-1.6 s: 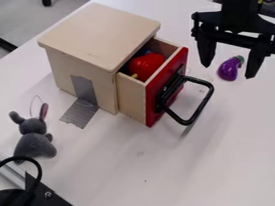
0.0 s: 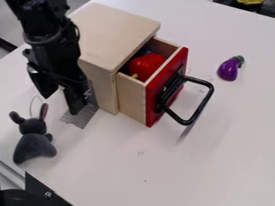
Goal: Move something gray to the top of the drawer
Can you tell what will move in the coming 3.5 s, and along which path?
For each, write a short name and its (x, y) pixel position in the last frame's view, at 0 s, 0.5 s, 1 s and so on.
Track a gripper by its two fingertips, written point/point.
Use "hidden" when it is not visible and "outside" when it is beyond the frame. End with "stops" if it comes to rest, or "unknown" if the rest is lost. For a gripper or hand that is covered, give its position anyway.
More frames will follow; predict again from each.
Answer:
gray plush rabbit: (33, 137) (33, 137) (35, 139) (39, 137) (49, 97) (65, 42) (87, 28) (97, 29)
black robot gripper: (46, 98)/(73, 114) (30, 106)/(55, 124) (26, 118)/(45, 132) (33, 122)/(41, 129) (38, 83)/(45, 88) (55, 23)/(62, 28) (81, 8)/(88, 11) (89, 8)/(101, 12)

